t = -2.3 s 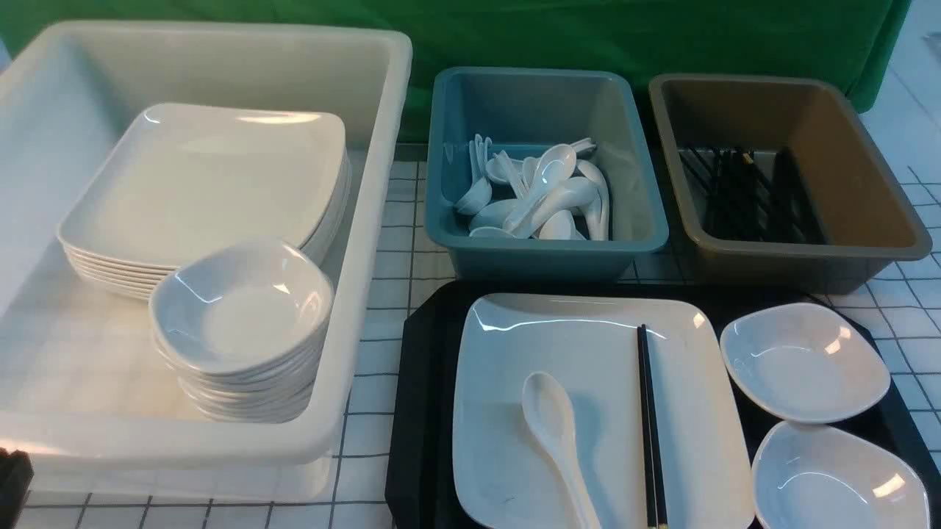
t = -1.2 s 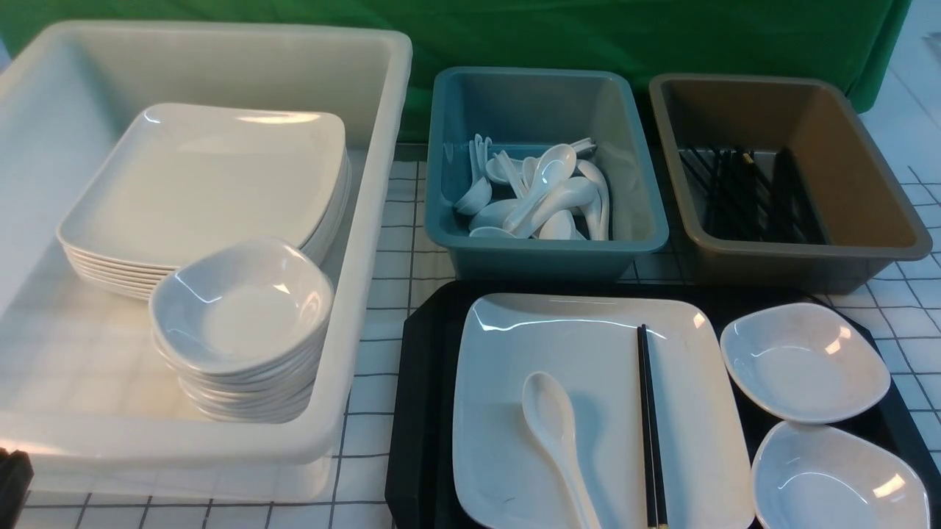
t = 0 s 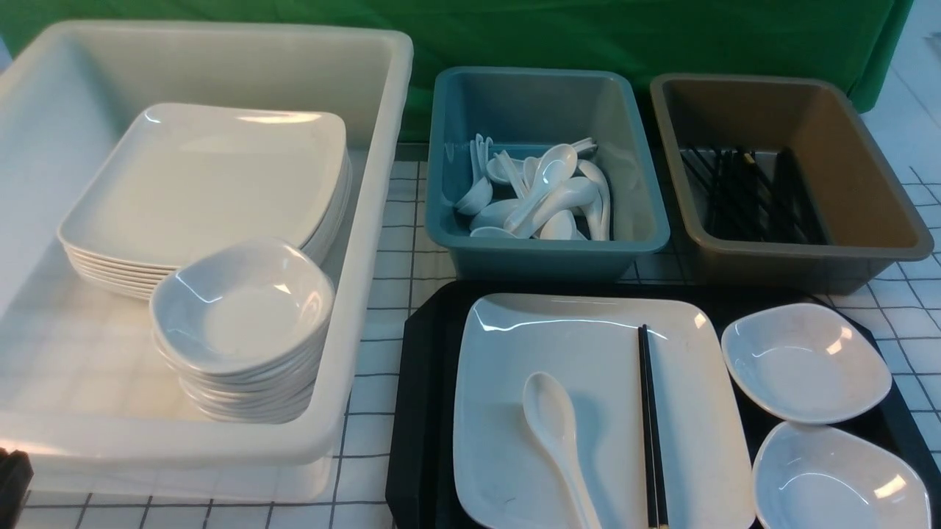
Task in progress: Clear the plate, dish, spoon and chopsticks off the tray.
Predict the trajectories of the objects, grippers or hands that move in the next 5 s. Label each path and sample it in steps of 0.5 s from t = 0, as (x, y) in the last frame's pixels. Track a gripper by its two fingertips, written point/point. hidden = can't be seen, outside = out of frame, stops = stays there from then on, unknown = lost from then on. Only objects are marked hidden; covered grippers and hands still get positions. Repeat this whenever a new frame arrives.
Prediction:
black chopsticks: (651, 429) (651, 429) (651, 429) (651, 429) (667, 426) (747, 286) (808, 121) (762, 194) stops
robot's right gripper: outside outside (681, 510)/(736, 494) (619, 495)/(678, 485) (651, 505)/(671, 500) (727, 321)/(749, 318) (796, 87)/(815, 91) (772, 183)/(805, 188) outside outside outside

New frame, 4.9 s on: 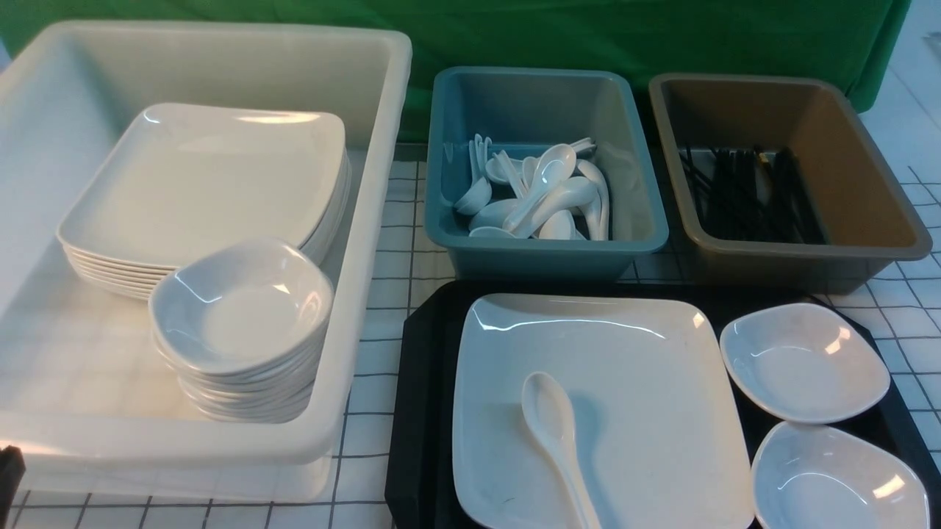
white spoon: (559, 445) (559, 445) (559, 445) (559, 445) (559, 445) (564, 450) (562, 392) (547, 240) (532, 88) (545, 117) (558, 146)
robot's left gripper: (10, 461)/(14, 461) (37, 442)/(38, 440) outside (112, 295)/(116, 293) (477, 445)/(488, 445) (542, 471)/(601, 485) (577, 456)/(592, 459) (594, 201)/(600, 201) (537, 55)/(552, 52) (495, 56)/(519, 55) (415, 48)/(415, 48)

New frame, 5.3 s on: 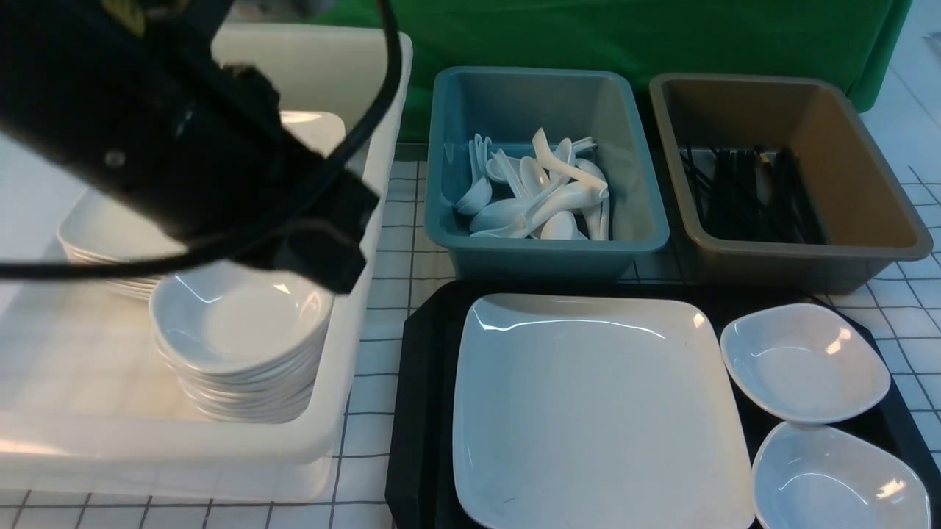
small white dish: (840, 483) (840, 483) (838, 481) (868, 487) (929, 482) (629, 355) (276, 253) (239, 294) stops
white square plate: (600, 416) (600, 416) (600, 416) (616, 425) (623, 429) stops
black tray: (657, 414) (657, 414) (657, 414) (669, 420) stops
robot's left gripper: (348, 266)/(348, 266) (196, 283)/(201, 284) (175, 257)/(190, 261) (173, 259)/(191, 264) (177, 245)/(199, 249) outside/(32, 181) outside/(9, 188) outside outside (141, 333)/(162, 338) (129, 289)/(130, 289)
robot's right gripper: outside outside outside outside outside (740, 380)/(747, 371) (292, 305)/(297, 292) (234, 367)/(240, 345) (323, 364)/(338, 308) (854, 272)/(857, 268) (900, 426)/(913, 420)

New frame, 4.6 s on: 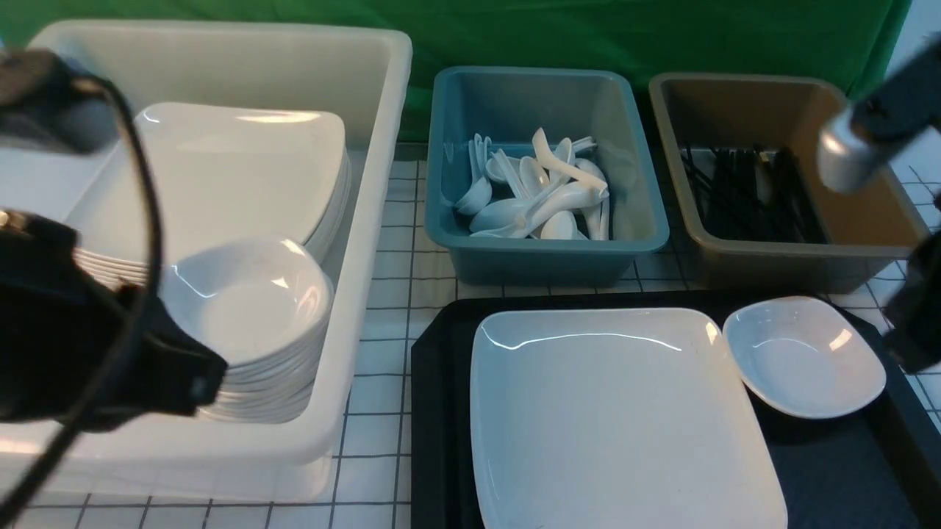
small white dish: (804, 356) (804, 356) (804, 356) (831, 352) (708, 295) (337, 226) (247, 276) (237, 294) stops
white square plate: (623, 429) (623, 429) (623, 429) (629, 426) (641, 419) stops
robot's left gripper: (199, 366)/(210, 369) (108, 274)/(109, 274) (85, 251)/(87, 251) (86, 251)/(89, 251) (83, 252)/(86, 252) outside outside (2, 264)/(5, 264) (43, 259)/(46, 258) (54, 255)/(57, 254) (63, 251)/(66, 250)
robot's right gripper: (901, 316)/(905, 313) (869, 434)/(892, 421) (796, 429)/(820, 380) (801, 415)/(808, 399) (791, 310)/(798, 300) (267, 305)/(273, 290) (217, 342)/(228, 315) (401, 280)/(413, 256) (923, 319)/(927, 317) (814, 462)/(828, 462) (775, 491)/(818, 496)

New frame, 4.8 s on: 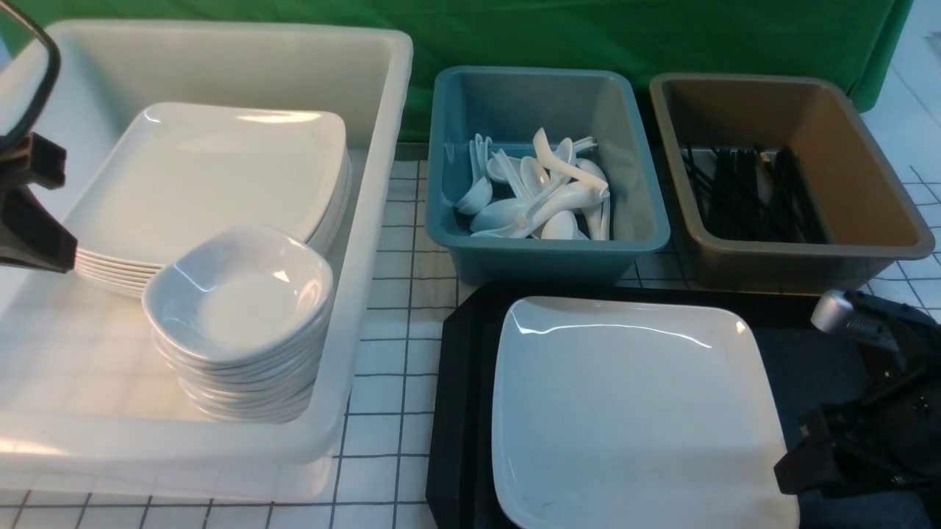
white square plate: (641, 419) (626, 416) (685, 394) (710, 332) (600, 110) (240, 51) (200, 42) (203, 58) (202, 132) (203, 179) (203, 179)
robot's left gripper: (63, 251)/(66, 250) (63, 250)/(66, 249) (60, 252)/(63, 251) (60, 253)/(63, 252) outside outside outside outside outside outside outside
robot's right gripper: (785, 478)/(827, 482) (745, 496)/(776, 497) (776, 453)/(789, 454) (912, 363)/(920, 363) (886, 38)/(893, 40) outside (352, 21)/(358, 26) (327, 85)/(333, 90) (308, 139)/(319, 148) (289, 92)/(320, 112) outside

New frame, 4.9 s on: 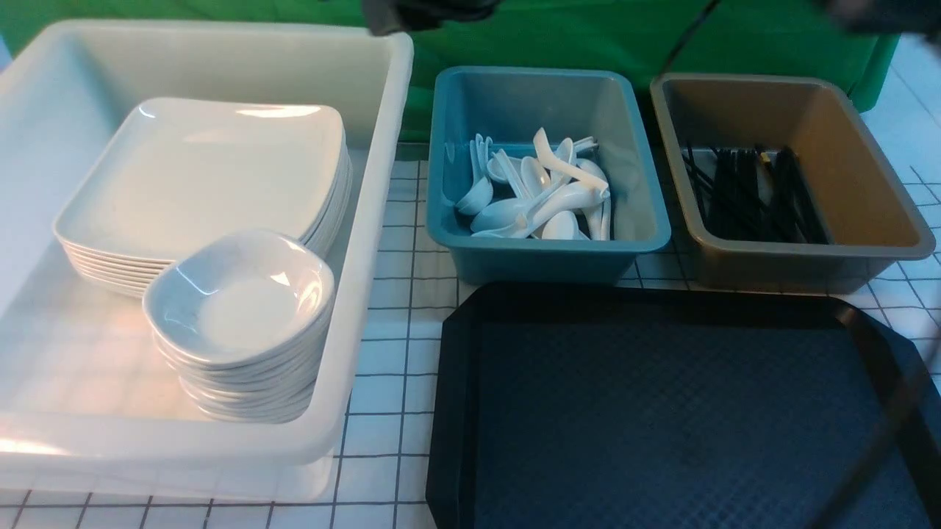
robot's left gripper: outside outside outside outside outside outside outside (172, 390)/(174, 392) (105, 401)/(108, 402) (83, 428)/(86, 429) (10, 466)/(14, 466)
robot's right gripper: (375, 14)/(399, 10) outside outside (925, 364)/(929, 359) (911, 405)/(918, 395) outside outside outside stops

